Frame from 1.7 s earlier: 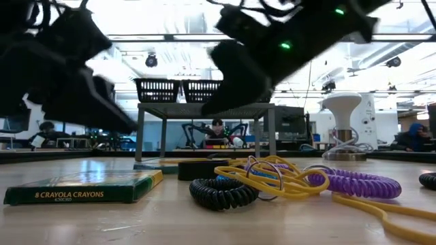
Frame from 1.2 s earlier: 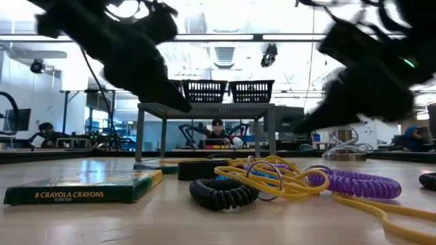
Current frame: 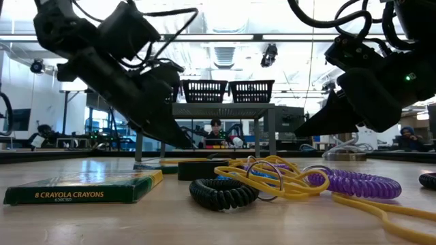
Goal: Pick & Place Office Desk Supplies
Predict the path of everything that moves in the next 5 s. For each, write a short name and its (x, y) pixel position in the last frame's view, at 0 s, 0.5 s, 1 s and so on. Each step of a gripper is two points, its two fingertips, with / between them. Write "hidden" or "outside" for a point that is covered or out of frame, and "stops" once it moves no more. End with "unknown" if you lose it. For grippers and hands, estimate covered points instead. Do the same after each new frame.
yellow rubber band: (181, 161) (183, 160) (188, 114) (194, 39) (201, 59) (205, 80) hidden hidden hidden hidden hidden
green and yellow crayon box: (162, 167) (162, 167) (159, 167) (152, 169) stops
robot's left gripper: (186, 148)/(190, 148) (191, 162)/(194, 162) (192, 121)/(192, 121) (199, 21)/(199, 21) (207, 57)/(208, 57) (203, 75)/(203, 75) (196, 71)/(202, 70) (209, 52)/(213, 48) (201, 43)/(189, 27) (193, 132)/(172, 134) (161, 139)/(123, 145)

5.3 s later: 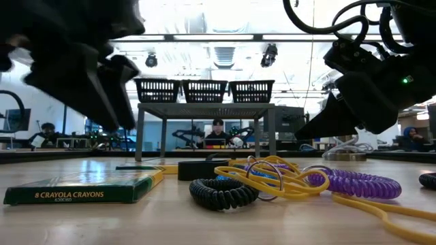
green and yellow crayon box: (248, 164) (248, 164) (248, 164) (248, 164) (248, 164) (248, 164) (249, 162) (243, 148) (261, 158) (266, 162) (264, 158)
robot's left gripper: (133, 125)/(118, 127) (161, 142)/(153, 140) (151, 158)/(148, 158) (150, 164)/(149, 165) (157, 138)/(157, 138) (193, 149)/(193, 149) (222, 170)/(222, 171) (222, 170)/(222, 170) (225, 168)/(225, 168) (225, 168)/(225, 168) (228, 165)/(229, 165)
robot's right gripper: (297, 137)/(297, 137) (296, 137)/(296, 137) (296, 137)/(296, 137) (297, 137)/(297, 137) (290, 135)/(290, 135) (266, 158)/(272, 164) (253, 154)/(260, 170) (250, 109)/(253, 130) (255, 119)/(259, 136) (308, 151)/(314, 163) (274, 146)/(286, 172)

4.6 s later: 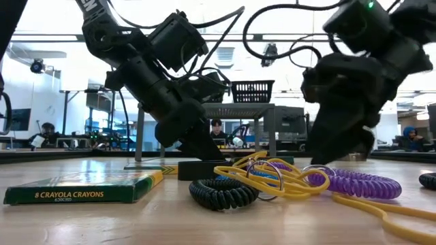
green and yellow crayon box: (266, 162) (264, 157) (262, 152) (260, 136) (261, 113) (266, 103) (266, 102) (265, 101) (266, 101) (240, 78) (204, 80)
yellow rubber band: (262, 162) (262, 161) (262, 159) (260, 151) (260, 139) (258, 132) (256, 131) (255, 129) (254, 130) (272, 165) (272, 166)
robot's left gripper: (225, 168)/(225, 168) (229, 165)/(229, 165) (232, 162)/(233, 162) (221, 115)/(221, 115) (207, 44)/(207, 44) (238, 65)/(235, 55) (250, 70)/(247, 60) (261, 84)/(259, 75) (260, 85)/(259, 84) (236, 56)/(236, 55) (180, 4)/(181, 3)
robot's right gripper: (305, 153)/(312, 167) (268, 146)/(281, 172) (245, 156)/(256, 175) (250, 148)/(254, 153) (253, 110)/(254, 110) (256, 109)/(258, 109) (256, 108)/(257, 108) (255, 106)/(256, 106) (253, 106)/(255, 107) (295, 136)/(297, 134) (294, 141)/(299, 136)

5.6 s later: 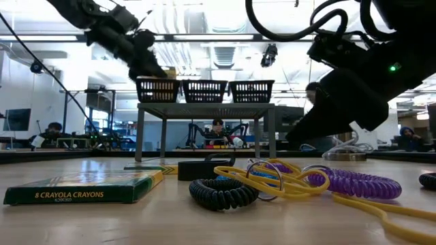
green and yellow crayon box: (161, 82) (160, 84) (159, 87) (159, 89) (158, 92) (158, 92) (158, 92) (158, 92) (161, 95) stops
robot's left gripper: (166, 77)/(166, 76) (165, 79)/(166, 77) (165, 75)/(167, 73) (168, 58)/(171, 56) (150, 30)/(152, 30) (144, 50)/(144, 48) (133, 68)/(135, 70) (134, 92)/(134, 92) (145, 88)/(146, 88) (128, 65)/(128, 65) (101, 33)/(101, 33)
robot's right gripper: (288, 140)/(295, 135) (288, 140)/(295, 135) (288, 140)/(295, 135) (287, 138)/(294, 133) (287, 138)/(294, 133) (285, 136)/(293, 132) (286, 137)/(294, 133) (286, 137)/(294, 133) (286, 137)/(294, 133) (285, 134)/(293, 130) (283, 133)/(290, 130)

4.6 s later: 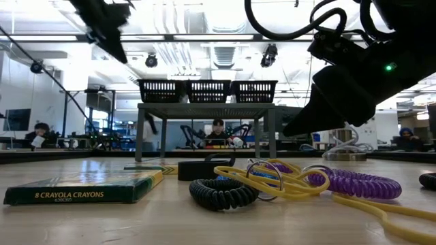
thin black band: (220, 159) (220, 159) (220, 159) (220, 159) (220, 159) (220, 159) (220, 159) (219, 159) (217, 129) (213, 55) (210, 39)
robot's left gripper: (125, 61)/(125, 61) (68, 6)/(68, 6) (20, 37)/(18, 37) (74, 73)/(73, 73) (89, 74)/(80, 74) (89, 92)/(74, 92) (108, 93)/(97, 92) (106, 95)/(95, 95) (106, 98)/(95, 98) (108, 94)/(97, 94) (108, 94)/(97, 94)
robot's right gripper: (285, 133)/(293, 130) (281, 133)/(286, 131) (238, 140)/(236, 140) (168, 153)/(168, 153) (178, 136)/(180, 135) (257, 102)/(264, 106) (231, 153)/(235, 143) (209, 169)/(211, 160) (215, 134)/(215, 133) (203, 34)/(203, 34) (203, 32)/(203, 32)

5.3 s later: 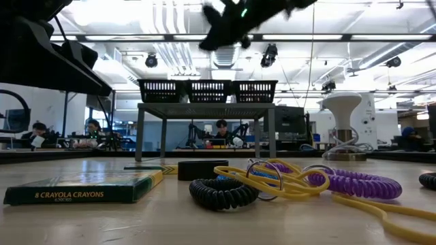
thin black band: (208, 45) (207, 84) hidden hidden hidden hidden hidden hidden hidden hidden hidden
robot's left gripper: (109, 92)/(98, 91) (108, 98)/(97, 98) (108, 100)/(97, 100) (111, 94)/(101, 93) (125, 93)/(118, 92) (126, 94)/(119, 93) (127, 94)/(120, 93) stops
robot's right gripper: (200, 51)/(200, 51) (202, 82)/(209, 84) (190, 56)/(196, 57) (273, 84)/(273, 83) (329, 134)/(327, 135) outside/(417, 99) outside outside outside (237, 53)/(238, 53) (243, 81)/(244, 82)

